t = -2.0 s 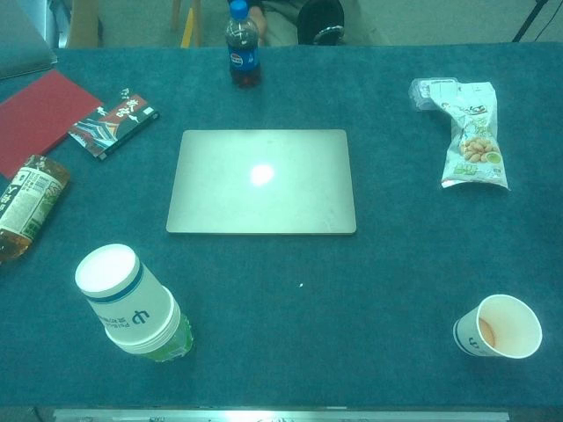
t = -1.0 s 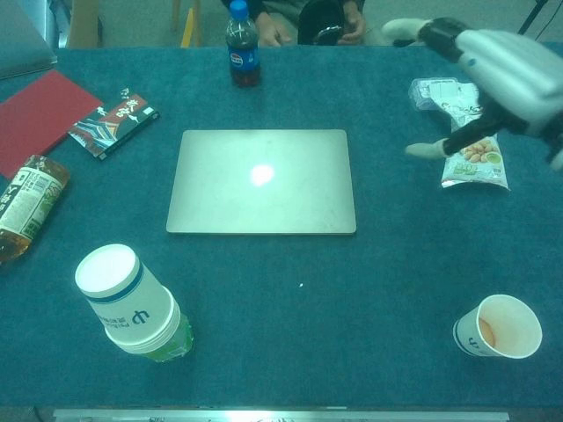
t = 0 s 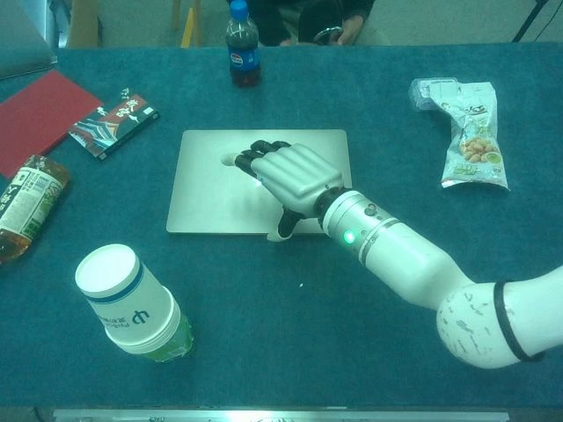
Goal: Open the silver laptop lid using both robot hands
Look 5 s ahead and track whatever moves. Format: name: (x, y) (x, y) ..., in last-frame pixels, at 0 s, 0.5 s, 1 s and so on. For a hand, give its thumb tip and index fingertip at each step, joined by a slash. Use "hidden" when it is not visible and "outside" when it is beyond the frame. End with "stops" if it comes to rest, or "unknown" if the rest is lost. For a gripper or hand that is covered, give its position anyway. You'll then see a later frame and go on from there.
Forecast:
silver laptop: (262, 182) (262, 182) (262, 182) (259, 177) (257, 172) (256, 168) (256, 165) (257, 162) (258, 160) stops
left robot hand: outside outside outside outside outside outside outside outside (16, 233)/(52, 204) (53, 236)/(99, 196) (79, 239)/(127, 190)
right robot hand: (268, 237)/(223, 161) (261, 244)/(216, 172) (259, 239)/(215, 169) (246, 227)/(209, 171) (240, 214)/(201, 164) (240, 197)/(201, 148) (241, 187)/(203, 137) (242, 175)/(203, 124) (243, 165)/(204, 111) (245, 159)/(206, 106) (245, 157)/(208, 104)

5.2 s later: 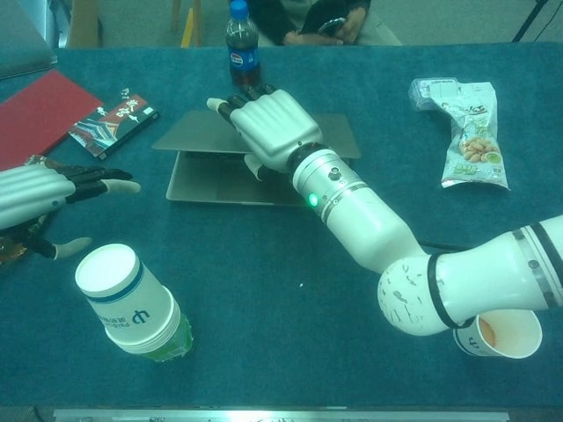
silver laptop: (259, 157) (259, 157) (259, 157) (258, 157) (258, 157) (259, 157) (259, 144) (260, 127) (260, 113) (261, 105) (261, 99)
left robot hand: (90, 240)/(138, 188) (112, 239)/(160, 191) (134, 238)/(181, 194) (143, 237)/(188, 197) stops
right robot hand: (245, 156)/(208, 104) (245, 156)/(208, 105) (245, 156)/(208, 105) (243, 155)/(206, 103) (248, 146)/(212, 92) (254, 129)/(219, 74) (270, 96)/(238, 37) (289, 60)/(259, 1) (307, 35)/(281, 0) (328, 17)/(304, 0) (344, 5)/(322, 0)

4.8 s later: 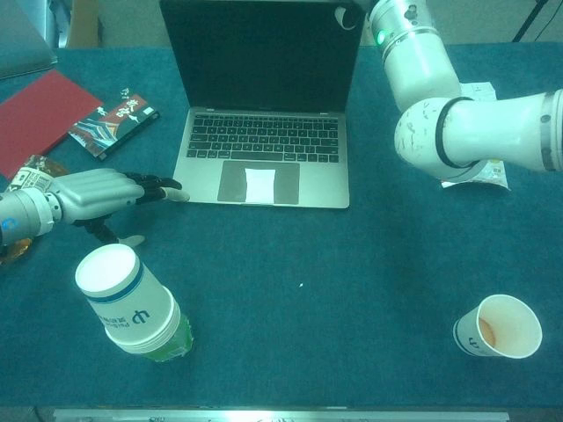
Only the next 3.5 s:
left robot hand: (142, 238)/(187, 198) (142, 237)/(186, 197) (139, 232)/(182, 191) (118, 202)/(162, 155) (59, 164)/(97, 113) outside outside outside
right robot hand: (339, 9)/(315, 0) (353, 0)/(332, 0) (343, 0)/(324, 0) (380, 0)/(369, 0) (483, 0)/(484, 0) outside outside outside

